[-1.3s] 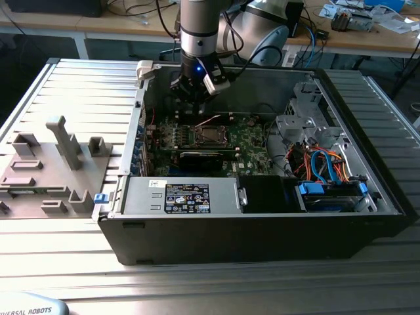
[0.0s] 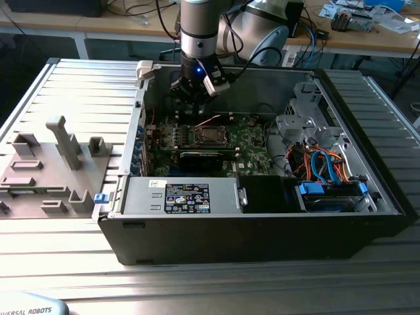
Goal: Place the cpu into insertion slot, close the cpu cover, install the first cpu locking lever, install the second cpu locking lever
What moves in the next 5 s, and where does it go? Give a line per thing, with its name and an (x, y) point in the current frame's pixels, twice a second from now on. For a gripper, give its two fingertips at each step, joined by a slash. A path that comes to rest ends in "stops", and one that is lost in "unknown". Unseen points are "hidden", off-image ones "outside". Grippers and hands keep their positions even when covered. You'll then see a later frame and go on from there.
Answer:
gripper: (196, 114)/(196, 114) (196, 114)/(196, 114) (196, 117)/(196, 117) (198, 119)/(198, 119) (202, 120)/(201, 120) (205, 121)/(205, 121) (208, 122)/(208, 122) (211, 123)/(211, 123) (213, 124)/(212, 124) stops

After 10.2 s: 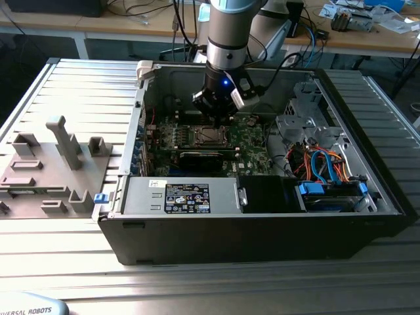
gripper: (217, 127)/(216, 127) (217, 126)/(216, 126) (217, 125)/(217, 125) (217, 124)/(217, 124) (217, 124)/(217, 124) (217, 124)/(217, 124) (217, 125)/(217, 125) (217, 123)/(217, 123) (217, 118)/(217, 118) stops

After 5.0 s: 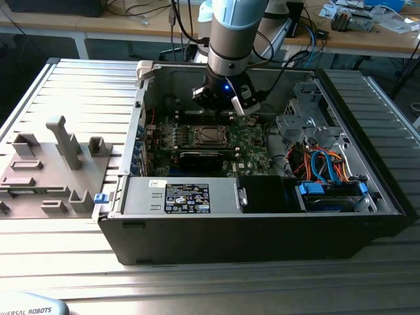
gripper: (217, 117)/(217, 117) (217, 118)/(217, 118) (217, 118)/(217, 118) (217, 121)/(217, 121) (218, 122)/(218, 122) (218, 125)/(218, 125) (219, 129)/(219, 129) (219, 134)/(219, 134) (209, 137)/(209, 137) (202, 139)/(202, 139) (200, 138)/(200, 138)

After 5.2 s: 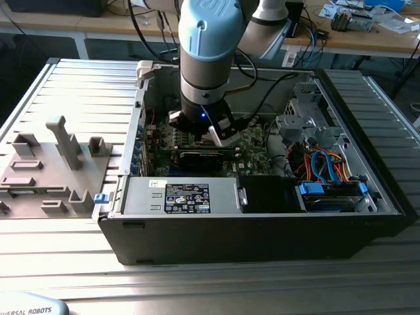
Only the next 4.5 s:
gripper: (199, 138)/(199, 138) (198, 141)/(198, 142) (195, 144)/(195, 144) (194, 145)/(194, 145) (194, 145)/(194, 145) (194, 144)/(194, 144) (194, 144)/(194, 144) (193, 143)/(193, 143) stops

